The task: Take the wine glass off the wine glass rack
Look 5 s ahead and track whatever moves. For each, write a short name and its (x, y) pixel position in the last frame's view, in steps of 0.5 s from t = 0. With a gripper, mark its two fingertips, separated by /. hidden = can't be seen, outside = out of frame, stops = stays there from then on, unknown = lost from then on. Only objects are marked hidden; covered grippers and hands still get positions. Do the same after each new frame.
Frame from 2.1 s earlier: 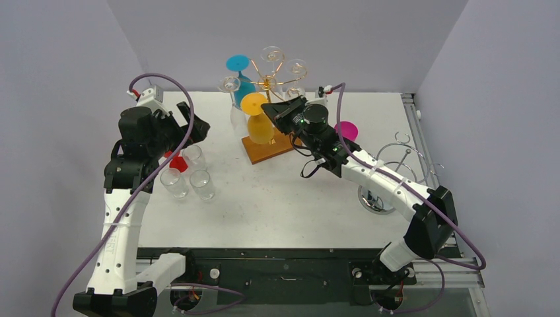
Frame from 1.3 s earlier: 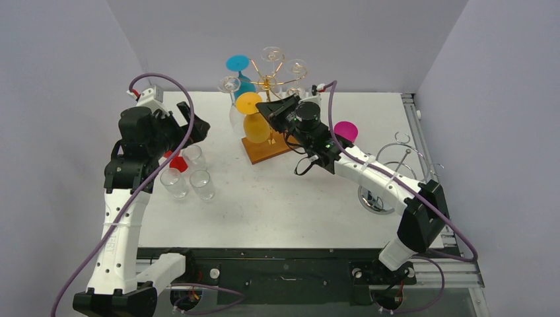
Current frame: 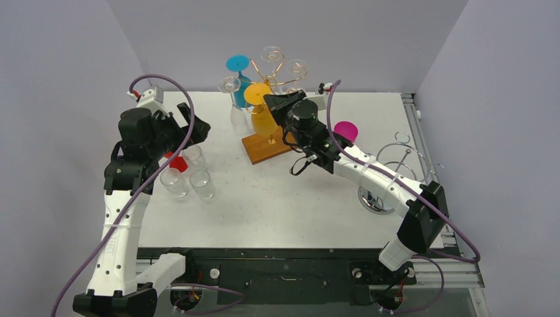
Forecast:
orange wine glass: (263, 113) (272, 115) (278, 119) (281, 128) (273, 129) (262, 125) (259, 116) (250, 114) (240, 116) (225, 138) (212, 179)
robot's left gripper: (184, 134)/(208, 125) (186, 134)/(210, 125) (190, 134)/(213, 126) (205, 139)/(224, 132) (230, 138)/(238, 139) (234, 129)/(237, 134) (243, 127)/(241, 134) (244, 129)/(238, 135) (240, 131)/(240, 131) (230, 138)/(230, 138) (221, 183)/(221, 183)
robot's right gripper: (267, 95)/(267, 95) (275, 97)/(275, 97) (283, 102)/(283, 102) (290, 113)/(290, 113) (290, 116)/(290, 116) (291, 108)/(291, 108) (294, 101)/(294, 101) (291, 97)/(291, 97) (302, 100)/(297, 107) (333, 89)/(340, 102) (322, 103)/(338, 114)

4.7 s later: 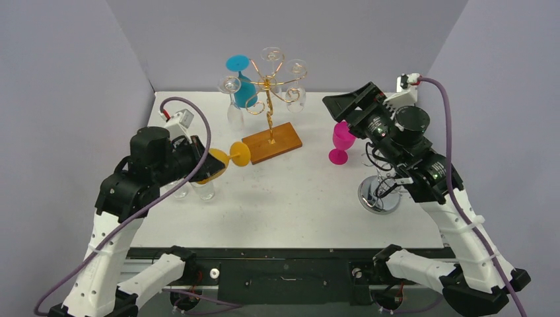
orange wine glass: (215, 164) (208, 192) (215, 200) (219, 199) stops
robot's left gripper: (224, 164)/(224, 164) (223, 195)/(223, 195) (226, 204)/(226, 204) (228, 203)/(229, 204) (225, 196)/(235, 198) (219, 182)/(242, 185) (206, 140)/(232, 135) (205, 121)/(227, 112) (207, 121)/(228, 112) stops
robot's right gripper: (326, 98)/(340, 110) (322, 104)/(340, 114) (324, 102)/(342, 113) (322, 105)/(339, 115) (318, 105)/(335, 115) (315, 94)/(331, 105) (317, 61)/(327, 71) (307, 59)/(313, 66) (303, 57)/(307, 61) (302, 61)/(305, 64) (303, 61)/(303, 62)

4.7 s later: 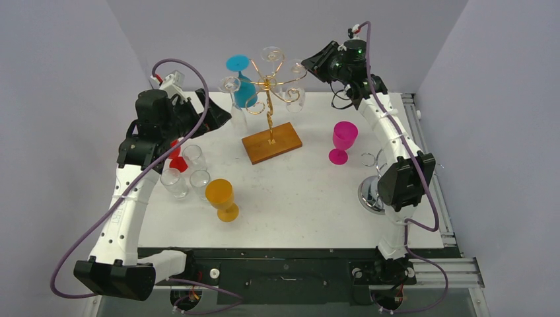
clear wine glass: (296, 90) (300, 90) (301, 89) (304, 88) (304, 89) (304, 87) (296, 82) (293, 76) (294, 73) (305, 68) (336, 63)
robot's left gripper: (209, 123)/(230, 114) (209, 123)/(230, 115) (210, 124)/(230, 116) (210, 124)/(231, 116) (211, 123)/(231, 115) (211, 123)/(231, 115) (211, 123)/(232, 115) (211, 123)/(232, 115) (211, 123)/(232, 115) (215, 122)/(234, 114) (245, 118)/(263, 115)
robot's right gripper: (303, 61)/(304, 63) (303, 60)/(303, 60) (304, 60)/(304, 60) (308, 60)/(308, 60) (310, 62)/(310, 62) (311, 60)/(311, 60) (301, 58)/(301, 58) (294, 49)/(294, 49) (301, 44)/(301, 44) (317, 39)/(317, 39) (352, 35)/(352, 35)

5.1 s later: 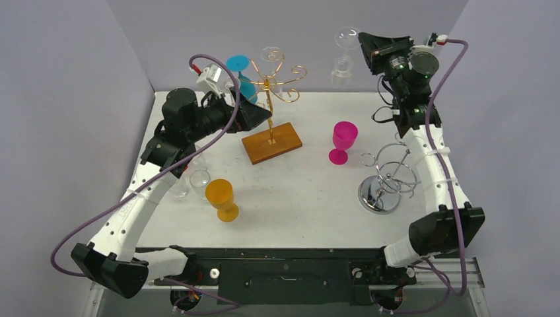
clear wine glass: (344, 62) (342, 73) (326, 76) (321, 71) (313, 71) (302, 80) (290, 98) (265, 144) (277, 171) (304, 169) (321, 165)
robot's left gripper: (253, 114)/(271, 112) (291, 105)/(304, 104) (301, 95)/(310, 94) (306, 87)/(309, 88) (304, 83)/(301, 86) (291, 87)/(290, 87) (283, 102)/(283, 102) (267, 144)/(268, 144) (280, 181)/(281, 182) (310, 176)/(311, 176) (329, 170)/(330, 170)
robot's right gripper: (360, 33)/(360, 33) (365, 47)/(365, 47) (356, 47)/(356, 47) (356, 42)/(356, 42) (357, 42)/(357, 42) (353, 57)/(353, 57) (369, 64)/(363, 79) (361, 66)/(367, 82) (358, 72)/(369, 87) (388, 69)/(400, 87) (415, 73)/(425, 92)

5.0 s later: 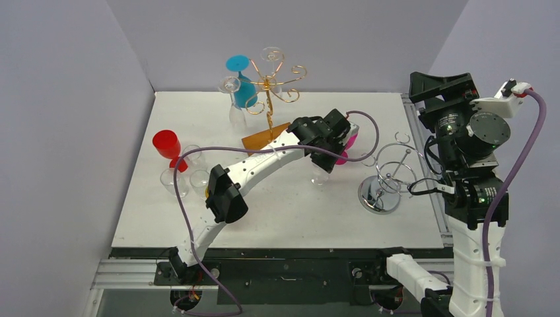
robot's left gripper: (329, 170)/(330, 171) (326, 170)/(331, 173) (326, 163)/(336, 170) (329, 154)/(340, 162) (296, 121)/(310, 126) (203, 99)/(213, 93) (207, 92)/(210, 84) (213, 90)/(215, 83) (223, 88)/(224, 84) stops
robot's right gripper: (414, 73)/(425, 93) (410, 76)/(421, 95) (410, 75)/(420, 94) (409, 75)/(420, 94) (399, 74)/(410, 92) (381, 74)/(391, 91) (375, 75)/(385, 92) stops

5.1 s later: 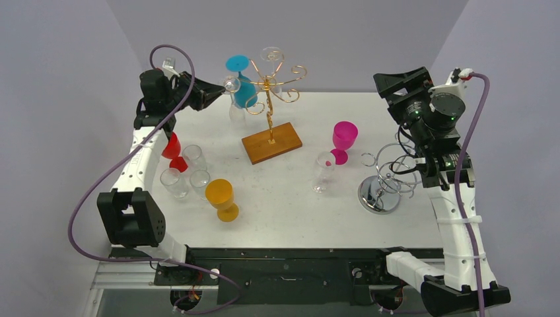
clear wine glass: (236, 108) (234, 106) (232, 103) (234, 97) (240, 95) (243, 98) (241, 108) (241, 125) (253, 136) (279, 133) (287, 119)
robot's left gripper: (224, 89)/(224, 88) (224, 89)/(224, 89) (222, 86)/(222, 86) (221, 77)/(221, 77) (233, 75)/(233, 75) (235, 81)/(235, 81) (232, 91)/(232, 91) (222, 105)/(222, 105) (237, 127)/(237, 127) (262, 113)/(262, 113) (266, 96)/(266, 96)
robot's right gripper: (377, 75)/(386, 92) (377, 77)/(386, 93) (378, 78)/(386, 94) (378, 78)/(386, 94) (378, 77)/(386, 93) (379, 78)/(387, 94) (374, 79)/(383, 95) (331, 92)/(342, 104) (290, 139)/(303, 144) (299, 137)/(311, 141) (312, 130)/(315, 133)

